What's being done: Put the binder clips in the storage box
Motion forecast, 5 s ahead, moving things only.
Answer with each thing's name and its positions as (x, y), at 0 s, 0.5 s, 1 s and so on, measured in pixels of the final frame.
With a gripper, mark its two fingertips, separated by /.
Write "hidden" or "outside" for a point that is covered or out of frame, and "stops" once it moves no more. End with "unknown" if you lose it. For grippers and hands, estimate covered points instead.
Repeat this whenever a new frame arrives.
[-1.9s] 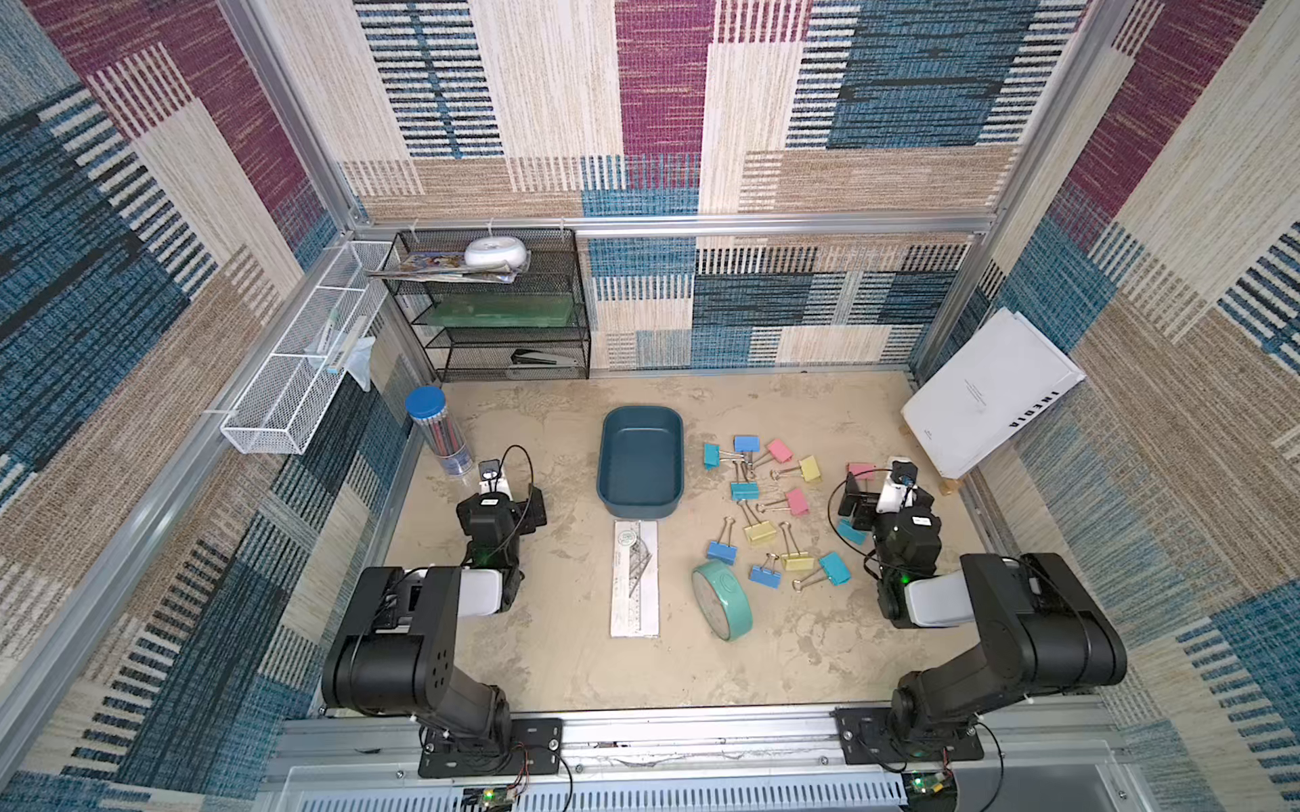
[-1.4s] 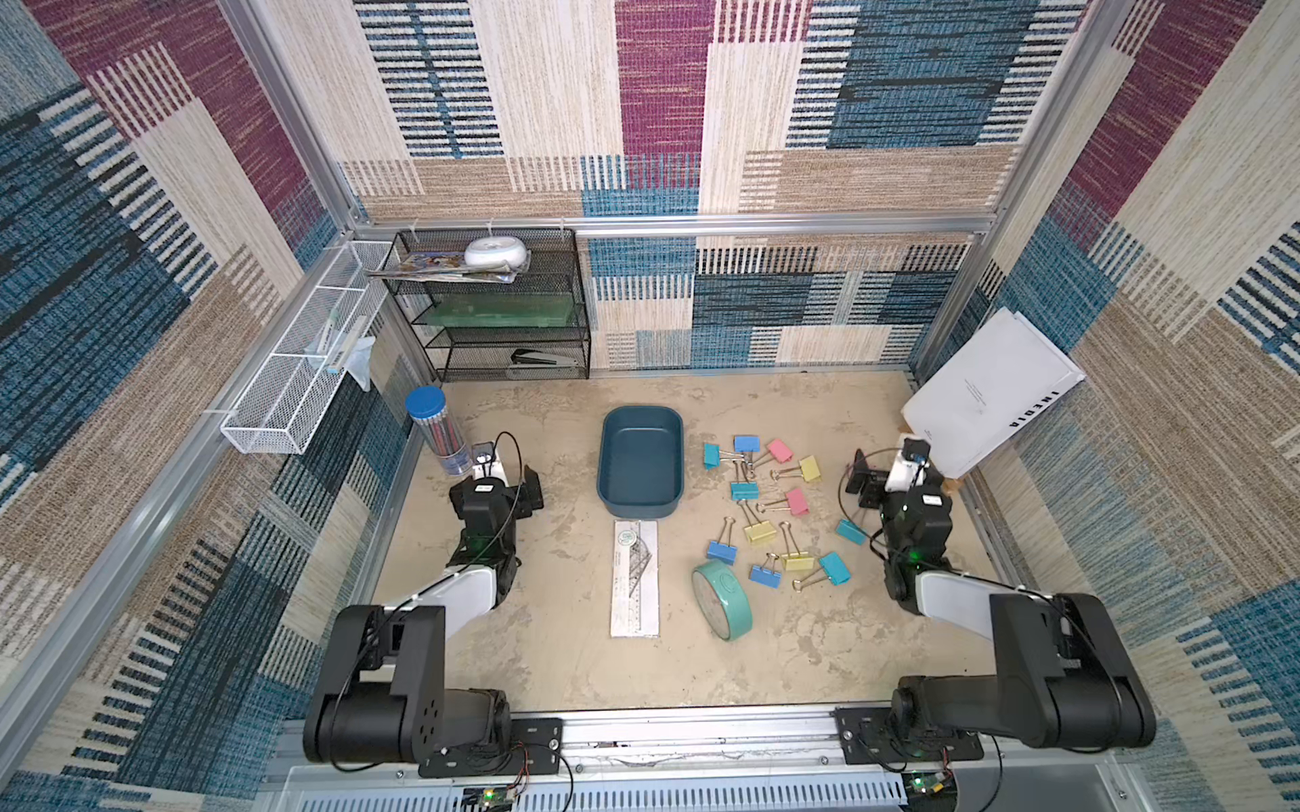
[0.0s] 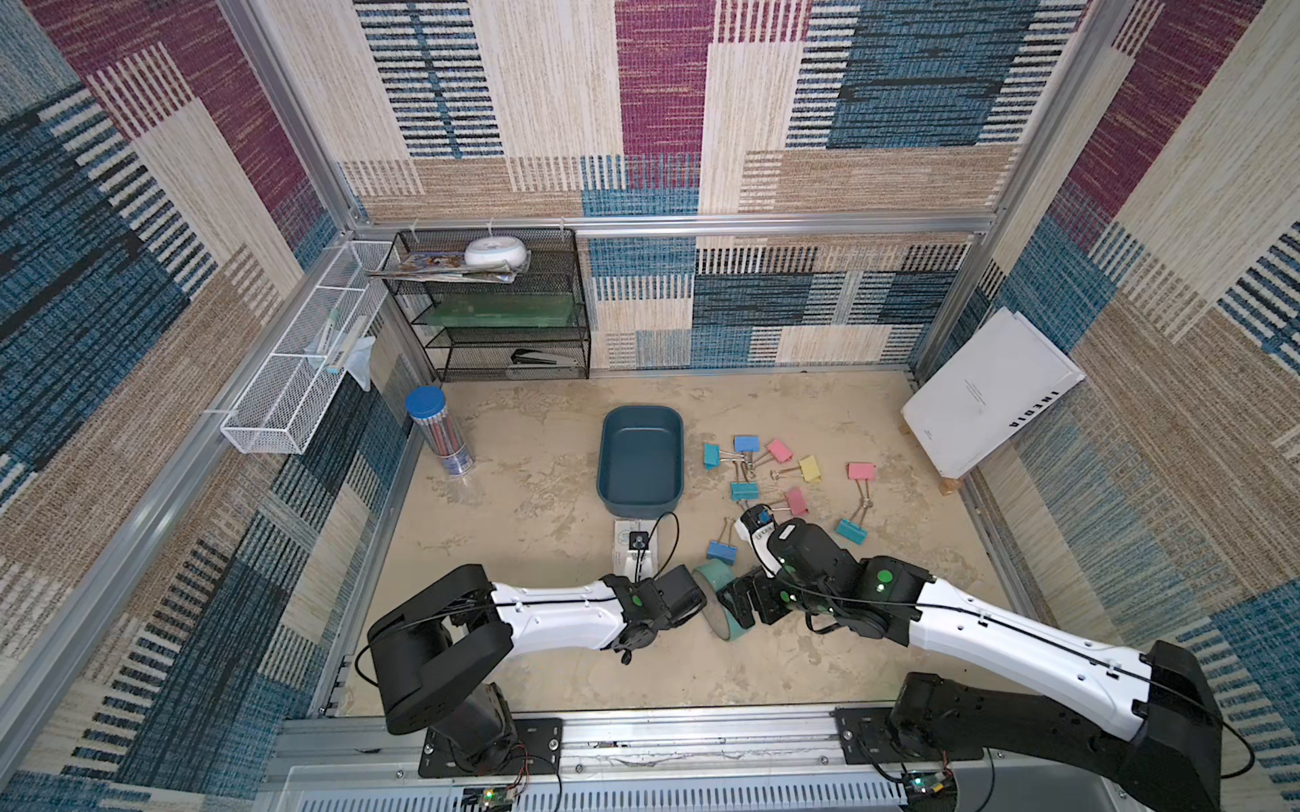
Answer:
flat white packet: (636, 579) (565, 570) (536, 566) (518, 548) (518, 548) (518, 548) (518, 546) (518, 545) (517, 536) stops
green tape roll: (721, 601) (721, 601) (721, 601) (729, 597) (731, 595) (788, 516) hidden (936, 532) stops
robot's left gripper: (613, 600)/(659, 601) (541, 597)/(585, 582) (520, 582)/(560, 560) (506, 562)/(542, 538) (505, 559)/(544, 535) (505, 559)/(545, 534) (505, 556)/(548, 532) (506, 556)/(549, 531) (512, 553)/(556, 527) (529, 466)/(575, 445) (608, 443)/(629, 440)
robot's right gripper: (718, 597)/(762, 572) (715, 605)/(758, 580) (712, 607)/(744, 589) (717, 575)/(743, 565) (717, 590)/(737, 582) (782, 508)/(806, 508) (909, 467)/(935, 476) (934, 510)/(956, 522) (924, 491)/(971, 518) (822, 428)/(857, 435) (673, 441)/(685, 440)

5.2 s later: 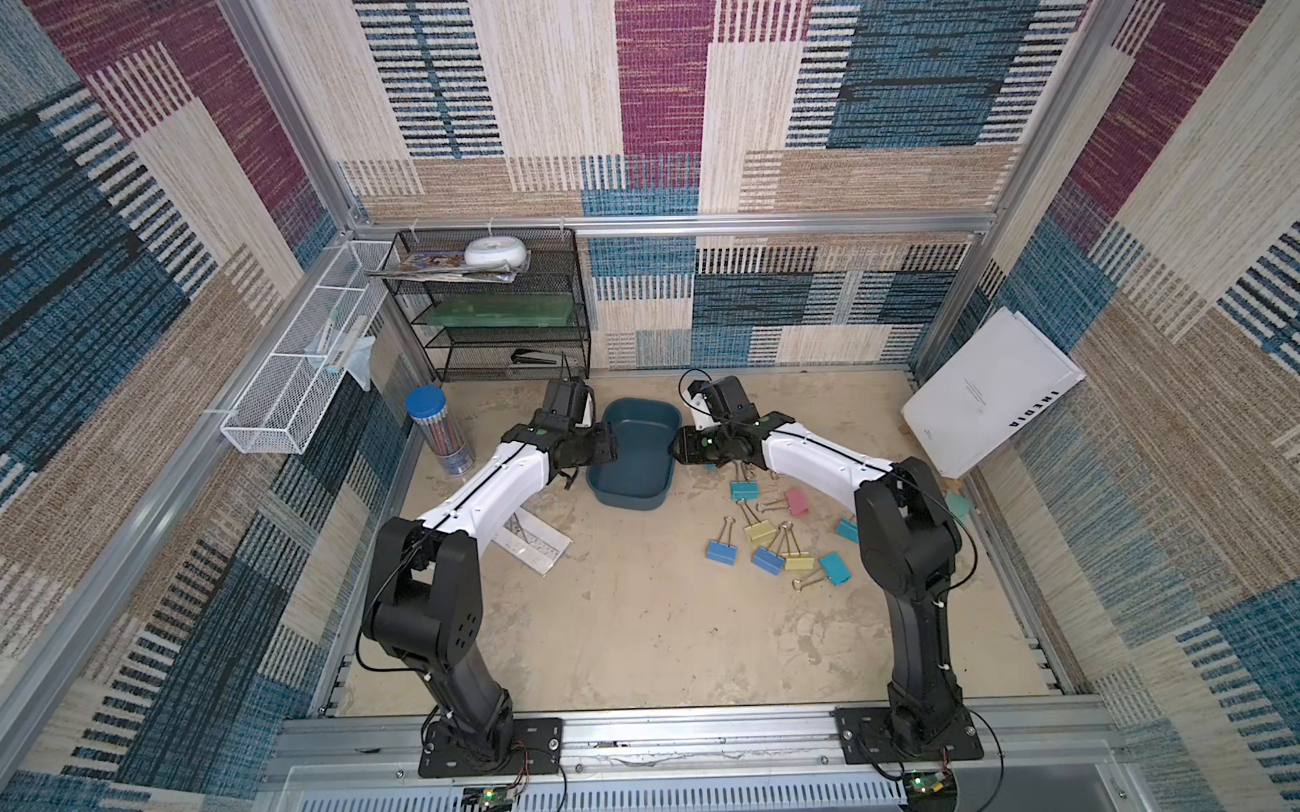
dark teal storage box: (634, 453) (635, 454) (642, 489) (653, 602) (650, 627) stops
robot's left gripper: (589, 447)/(618, 443) (582, 455)/(612, 452) (600, 479)/(604, 479) (606, 596)/(614, 595) (580, 610)/(608, 608) (573, 601)/(611, 598) stops
robot's right gripper: (669, 449)/(684, 449) (661, 449)/(676, 450) (671, 469)/(674, 469) (694, 600)/(701, 598) (682, 600)/(717, 594) (710, 570)/(755, 572) (696, 558)/(739, 559) (694, 556)/(730, 558) (693, 544)/(719, 545) stops

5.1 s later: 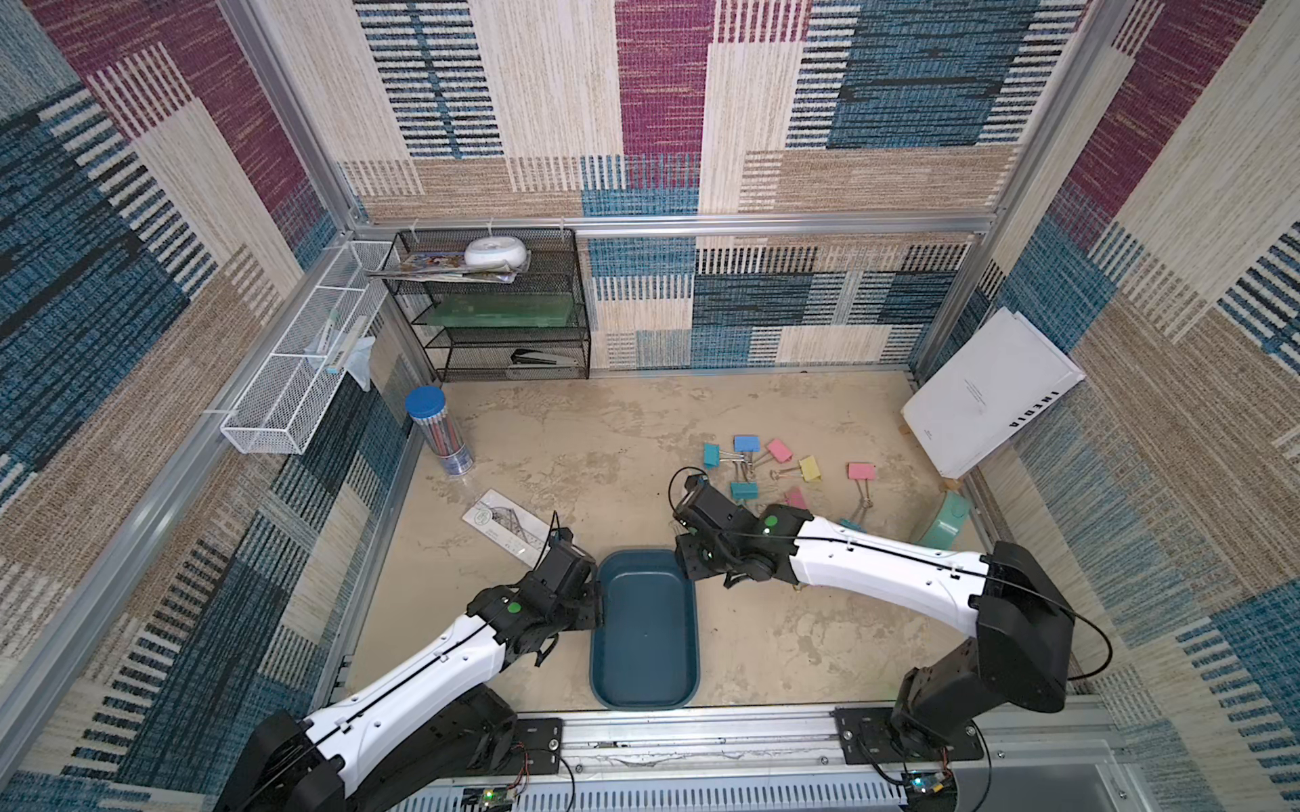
robot's right gripper: (679, 556)/(705, 550) (650, 646)/(676, 635) (643, 659)/(681, 644) (738, 560)/(779, 563) (747, 576)/(785, 582) (751, 571)/(788, 579) (739, 556)/(776, 563) (740, 544)/(771, 549) (744, 543)/(770, 546) (735, 550)/(762, 549) (671, 623)/(696, 610)

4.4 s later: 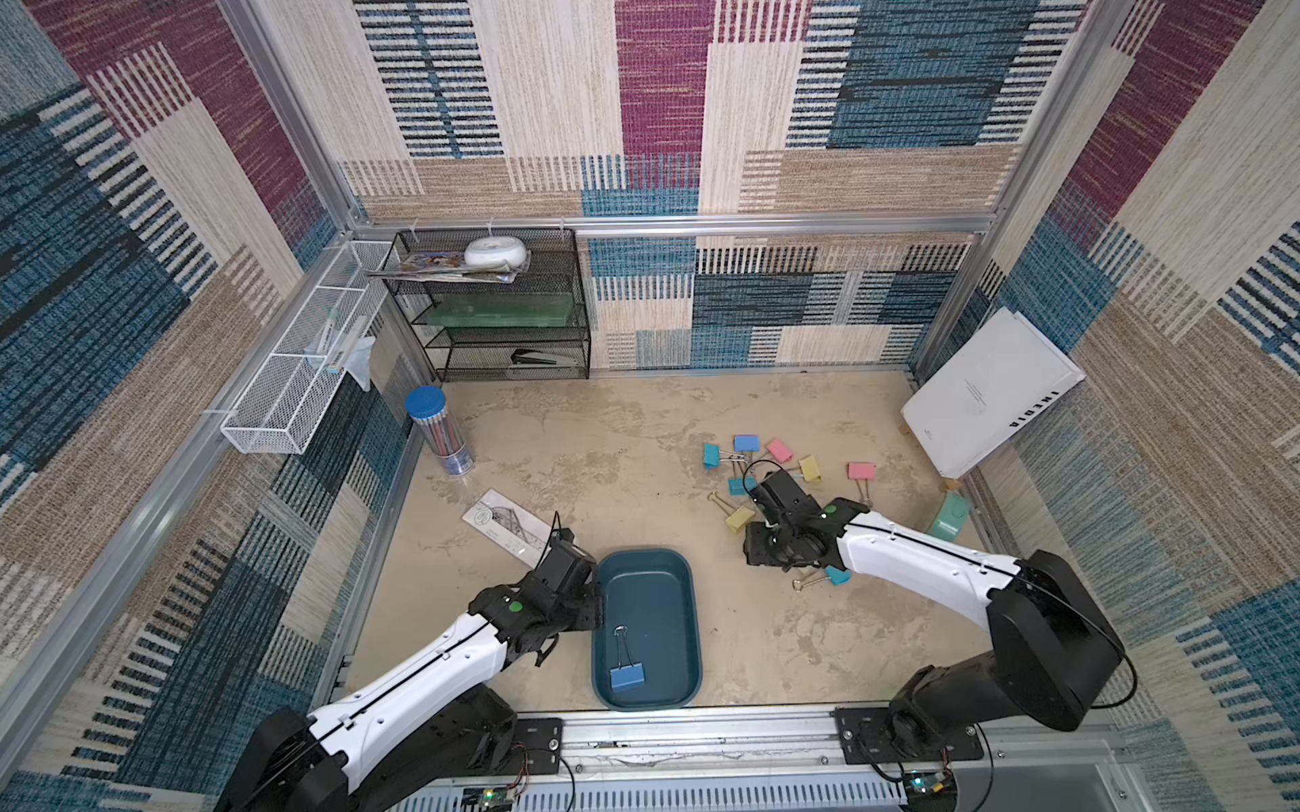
yellow binder clip: (733, 514) (733, 514) (733, 514) (733, 514) (733, 514) (733, 514) (733, 514) (733, 514) (733, 514) (722, 507) (679, 595)
robot's right gripper: (746, 549)/(773, 550) (682, 602)/(708, 591) (640, 669)/(666, 656) (635, 680)/(676, 662) (709, 552)/(757, 545) (749, 526)/(795, 508) (729, 538)/(767, 515) (726, 535)/(760, 514) (731, 527)/(754, 513) (729, 514)/(750, 501) (680, 616)/(702, 599)

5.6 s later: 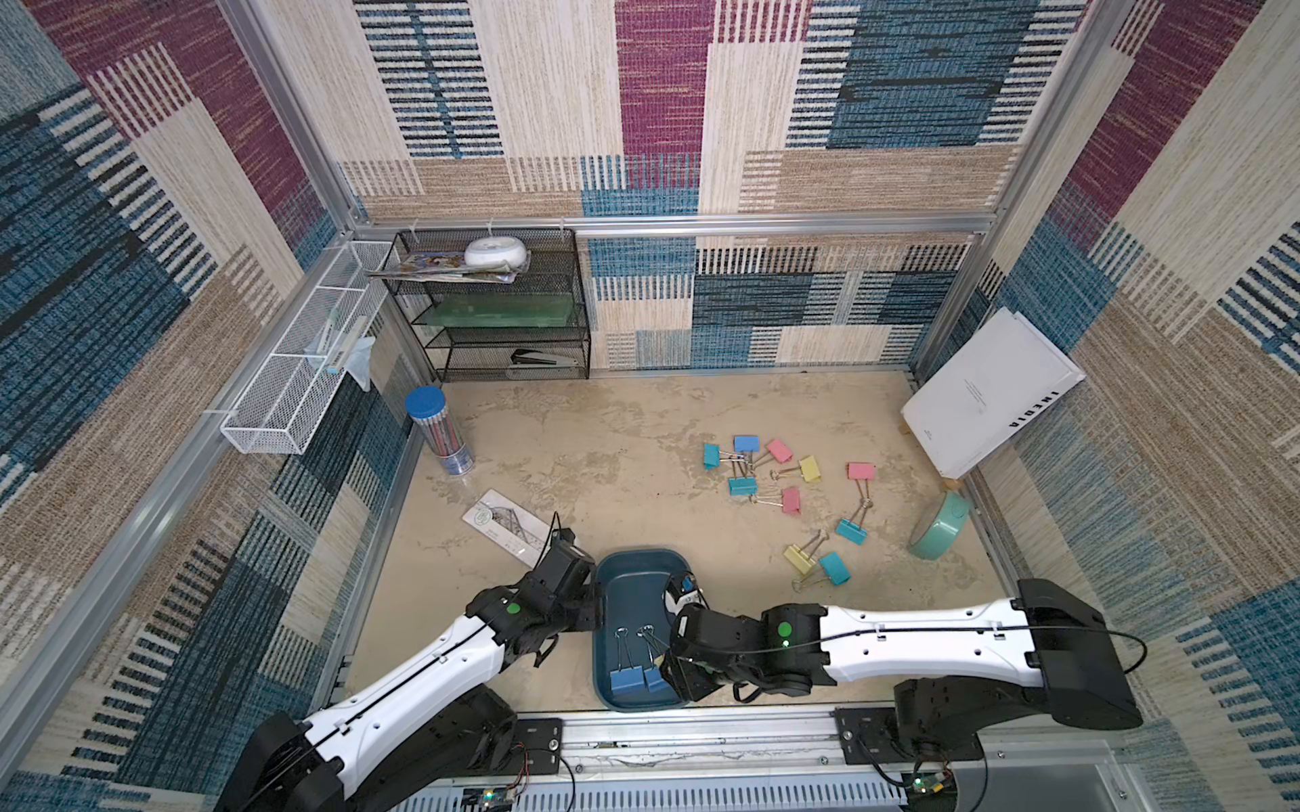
robot's right gripper: (664, 672)/(690, 658) (660, 675)/(693, 659) (652, 664)/(694, 642) (774, 564)/(822, 576) (779, 558)/(823, 574) (775, 560)/(817, 576) (773, 550)/(814, 565) (776, 547)/(808, 556) (781, 543)/(799, 546) (787, 545)/(798, 547) (784, 561)/(795, 561)

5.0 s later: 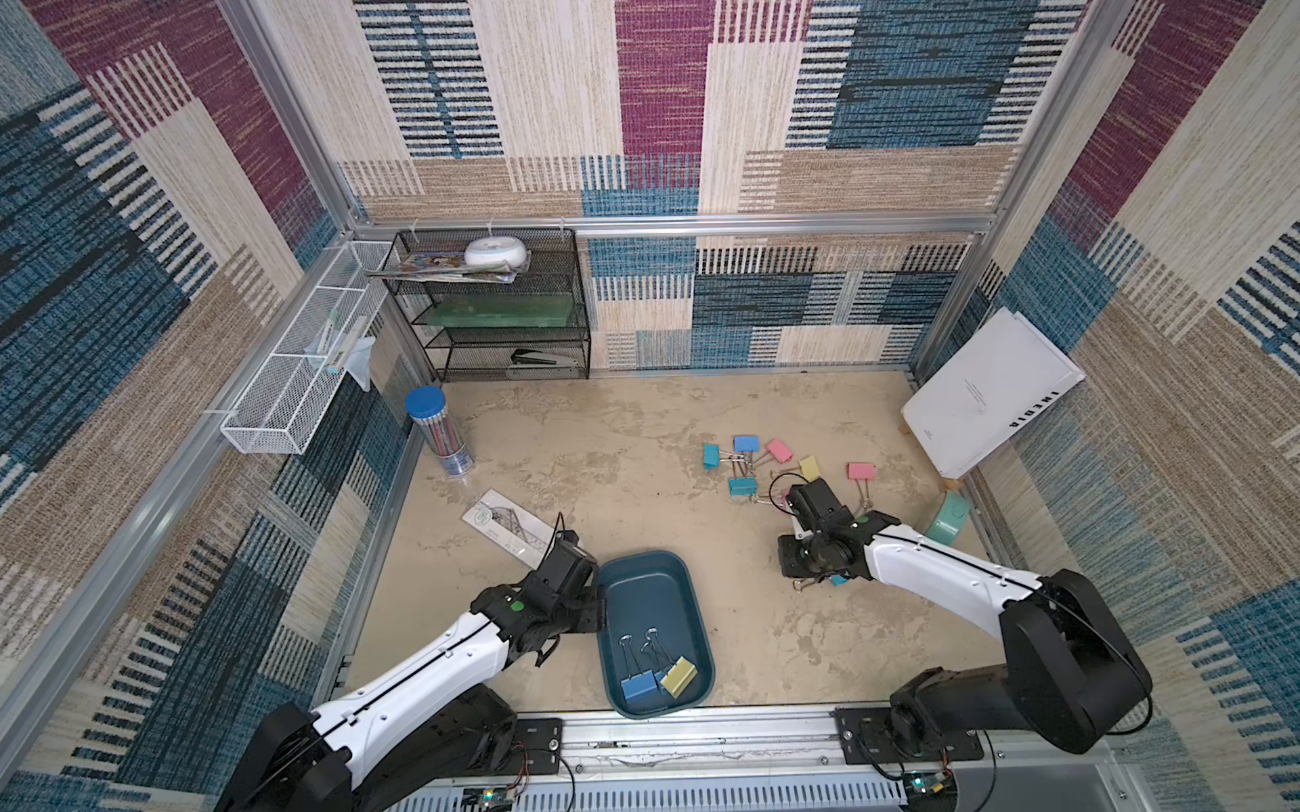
yellow binder clip: hidden hidden (663, 585) (632, 639) stops
robot's left gripper: (568, 605)/(605, 604) (568, 605)/(605, 604) (568, 604)/(605, 603) (568, 603)/(605, 601) (568, 603)/(605, 602) (568, 603)/(605, 602) (568, 603)/(605, 601) (568, 602)/(605, 601) (580, 598)/(614, 599) (619, 594)/(622, 594) (627, 614)/(629, 614)
robot's right gripper: (784, 561)/(796, 561) (736, 551)/(747, 547) (646, 632)/(656, 622) (637, 666)/(646, 655) (630, 681)/(647, 661) (629, 669)/(653, 642) (745, 560)/(778, 562) (777, 563)/(795, 568) (728, 569)/(733, 569) (662, 611)/(663, 610) (651, 633)/(652, 632)

